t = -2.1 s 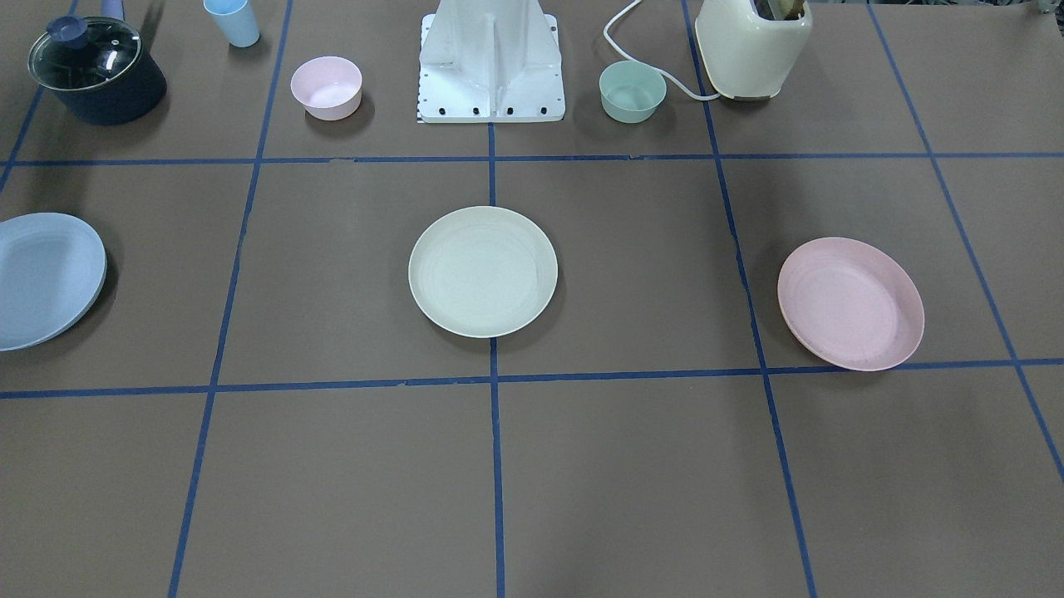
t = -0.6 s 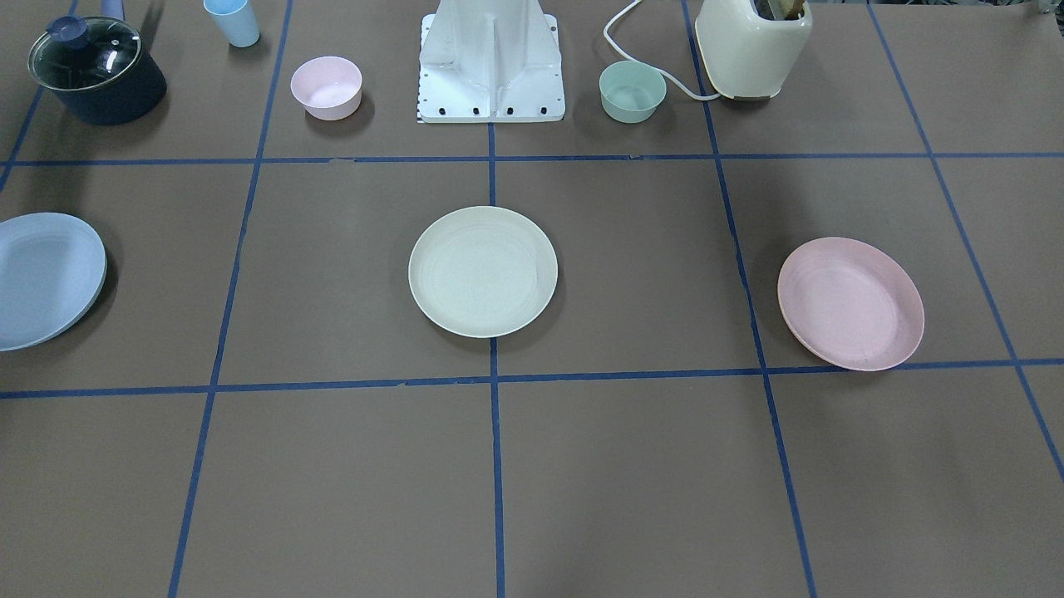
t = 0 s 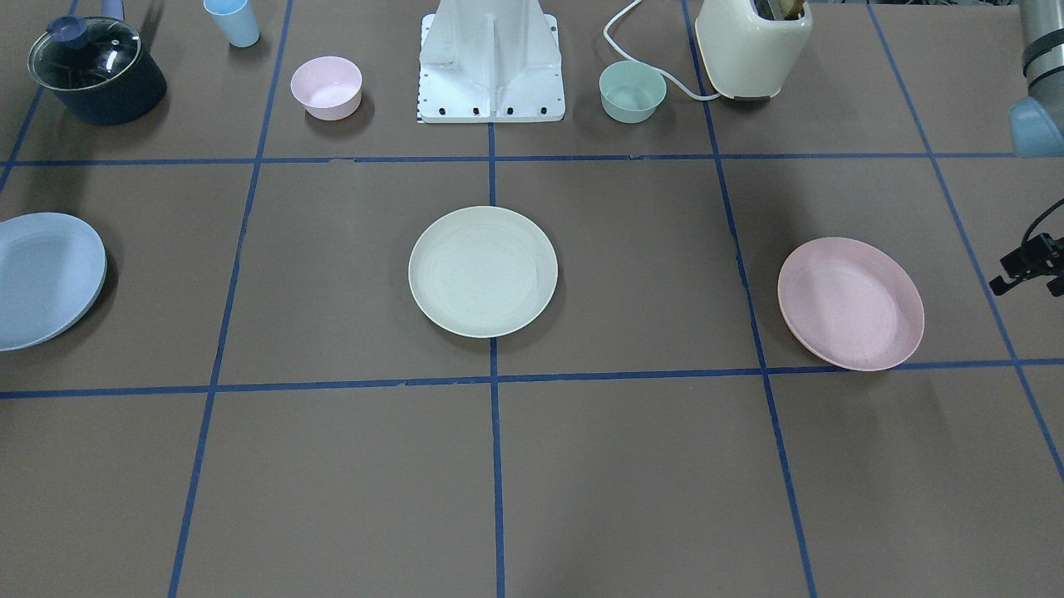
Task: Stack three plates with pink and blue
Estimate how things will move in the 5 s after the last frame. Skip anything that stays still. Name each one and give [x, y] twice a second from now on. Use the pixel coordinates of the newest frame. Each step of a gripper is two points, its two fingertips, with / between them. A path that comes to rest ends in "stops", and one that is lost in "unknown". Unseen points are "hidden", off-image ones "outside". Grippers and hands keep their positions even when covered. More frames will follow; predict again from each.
pink plate: [851, 302] [851, 302] [851, 302] [851, 302] [847, 302] [834, 295] [812, 281] [791, 269] [781, 264] [771, 261] [752, 260]
robot's left gripper: [1049, 291]/[996, 289] [997, 300]/[948, 299] [950, 301]/[902, 299] [930, 299]/[885, 297] [914, 300]/[891, 299] [907, 296]/[903, 295] [902, 271]/[899, 271] [873, 250]/[870, 250] [860, 245]/[856, 245] stops

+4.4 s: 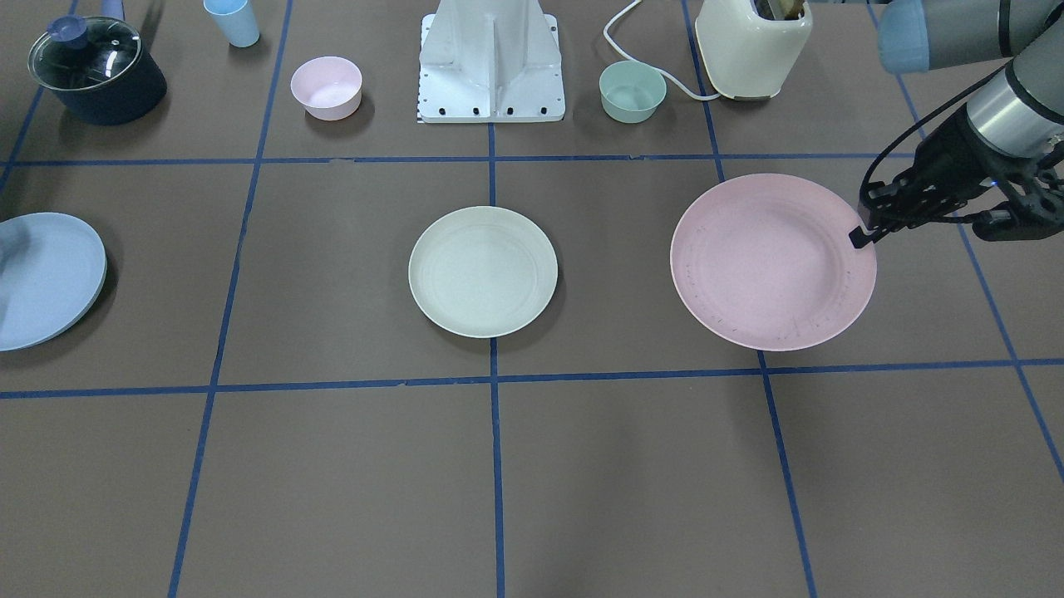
pink plate: [773, 261] [754, 260] [736, 259] [678, 259] [582, 258] [507, 256] [486, 255] [480, 268] [479, 271] [479, 271] hidden
blue plate: [28, 281] [32, 273] [35, 266] [35, 262] [33, 262] [40, 265] [67, 272] [90, 268] [217, 275] [365, 282] [474, 269]
robot's left gripper: [857, 243]/[854, 243] [855, 242]/[852, 242] [846, 242]/[843, 242] [742, 226]/[739, 226] [631, 228]/[629, 229] [577, 237]/[575, 237] [555, 238]/[553, 238] [554, 244]/[542, 244] [593, 233]/[545, 233] [674, 246]/[623, 242] [742, 243]/[691, 238]
robot's right gripper: outside outside outside outside outside outside outside [8, 273]/[6, 273] [105, 277]/[102, 277] [300, 277]/[298, 278] [403, 261]/[400, 261]

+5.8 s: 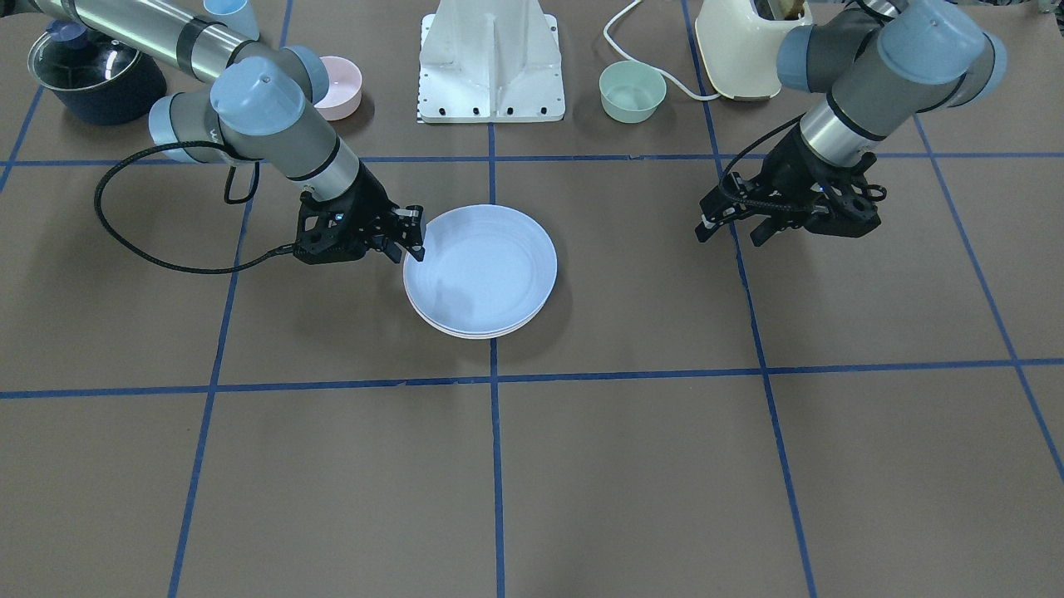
robot's left gripper: [751, 242]/[700, 237] [763, 246]/[712, 241] [895, 270]/[834, 262] outside/[1045, 271] outside outside outside outside outside stops
robot's right gripper: [420, 254]/[404, 256] [404, 263]/[356, 265] [299, 286]/[237, 284] [126, 295]/[50, 303] outside outside outside outside outside outside outside

